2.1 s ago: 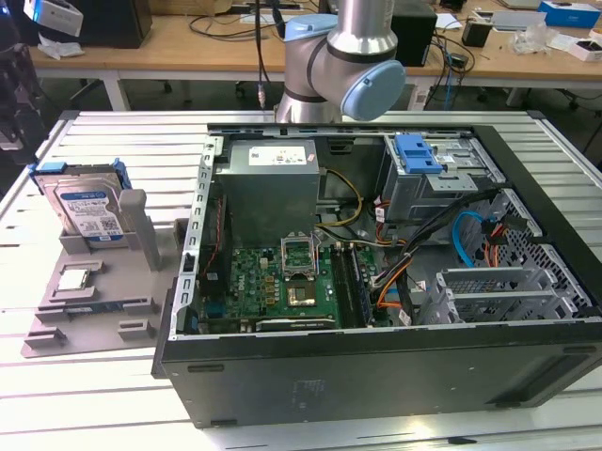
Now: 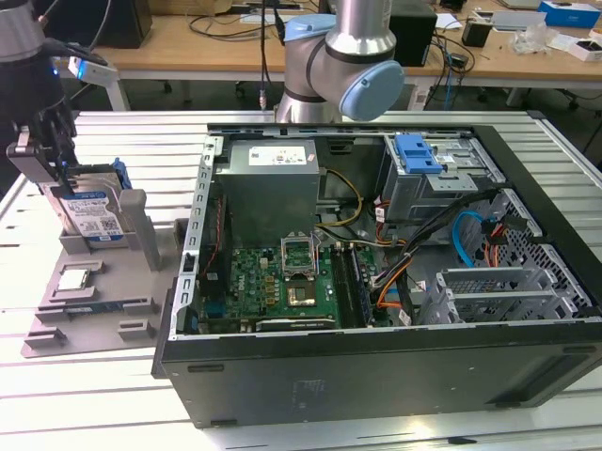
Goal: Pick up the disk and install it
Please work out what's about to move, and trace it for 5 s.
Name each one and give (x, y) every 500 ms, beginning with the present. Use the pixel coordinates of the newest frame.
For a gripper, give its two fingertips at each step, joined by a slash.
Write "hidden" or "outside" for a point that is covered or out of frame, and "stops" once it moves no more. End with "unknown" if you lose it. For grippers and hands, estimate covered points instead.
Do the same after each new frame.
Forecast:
hard drive in blue caddy: (87, 205) (87, 205) (87, 205) (87, 205) (89, 203) (89, 203) (89, 201) (88, 197) (86, 191) (84, 184) (82, 178)
black robot gripper: (64, 196)/(72, 177) (66, 198)/(73, 180) (69, 199)/(74, 183) (71, 201)/(75, 186) (71, 200)/(75, 189) (71, 200)/(75, 189) (71, 198)/(75, 187) (70, 194)/(73, 182) (67, 187)/(71, 176) (65, 180)/(69, 169) (63, 174)/(66, 163)

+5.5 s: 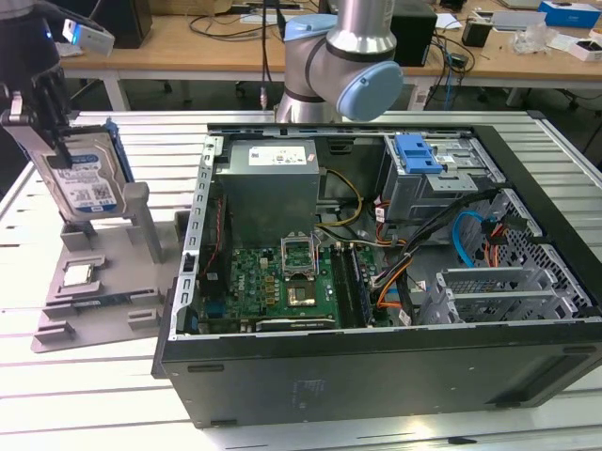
hard drive in blue caddy: (80, 172) (77, 164) (74, 155) (72, 147) (69, 139) (65, 131) (62, 121) (59, 113) (56, 105) (54, 96) (51, 88)
black robot gripper: (60, 167)/(64, 156) (56, 158)/(60, 147) (52, 148)/(56, 137) (48, 138)/(53, 128) (44, 129)/(49, 118) (41, 121)/(45, 110) (37, 109)/(41, 99) (33, 100)/(38, 90) (29, 91)/(34, 81) (25, 82)/(30, 72) (21, 73)/(27, 64)

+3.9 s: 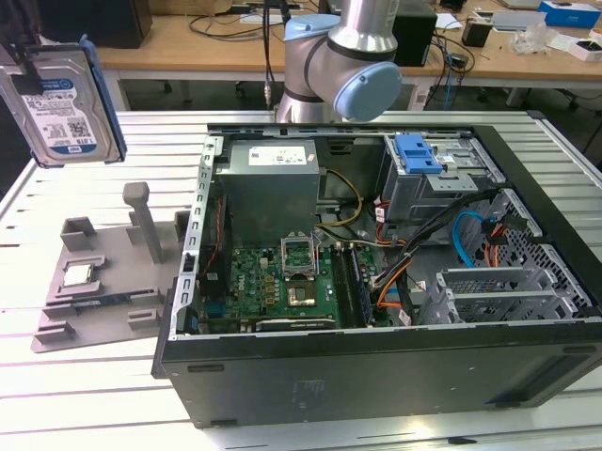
hard drive in blue caddy: (56, 106) (54, 98) (52, 90) (49, 82) (47, 73) (44, 61) (41, 48) (38, 39) (36, 33) (37, 30) (49, 30)
black robot gripper: (30, 93)/(35, 83) (26, 84)/(31, 74) (22, 75)/(27, 65) (18, 66)/(24, 57) (14, 57)/(20, 48) (8, 40)/(14, 31) (3, 23)/(8, 15) outside outside outside outside

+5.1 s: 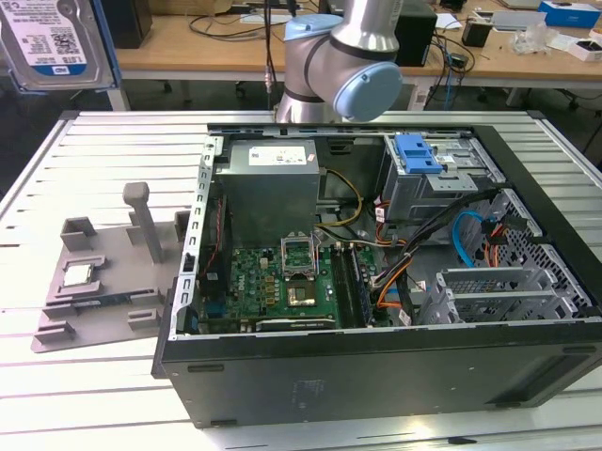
hard drive in blue caddy: (51, 30) (71, 30) (94, 30) (118, 30) (140, 30) (168, 30) (191, 30) (214, 30) (238, 30) (263, 30) (288, 30)

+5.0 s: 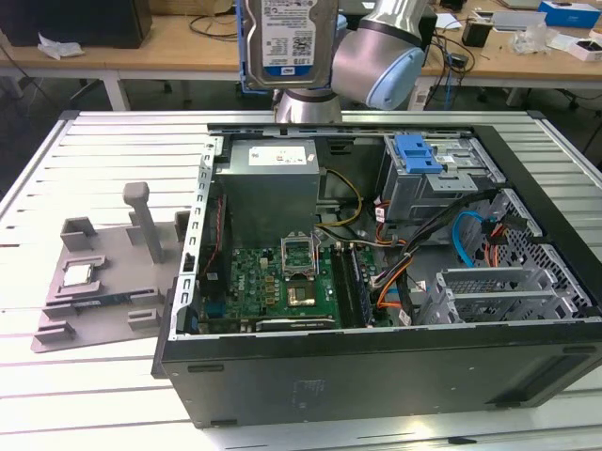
hard drive in blue caddy: (288, 30) (304, 30) (320, 30) (337, 30) (352, 30) (356, 31) (358, 33) (361, 38) (363, 42) (365, 47) (368, 50)

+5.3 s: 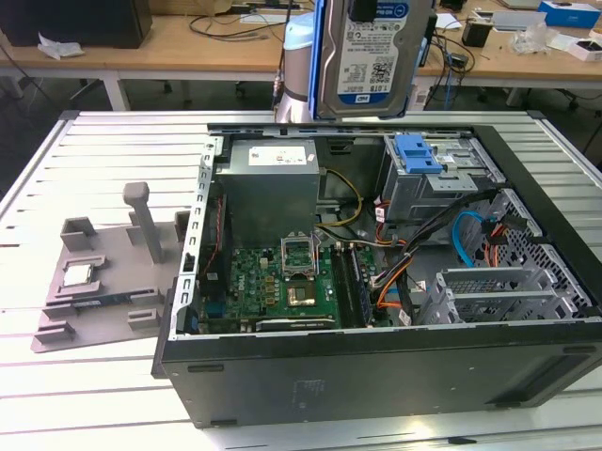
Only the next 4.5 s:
hard drive in blue caddy: (369, 52) (371, 54) (373, 56) (374, 58) (376, 60) (377, 62) (380, 66) (383, 69) (386, 73) (390, 78)
black robot gripper: (362, 21)/(360, 11) (364, 23)/(362, 14) (365, 25)/(363, 16) (367, 29)/(365, 19) (368, 31)/(367, 21) (370, 34)/(368, 23) (372, 39)/(370, 28) (375, 43)/(372, 32) (378, 48)/(375, 37) (381, 55)/(378, 43)

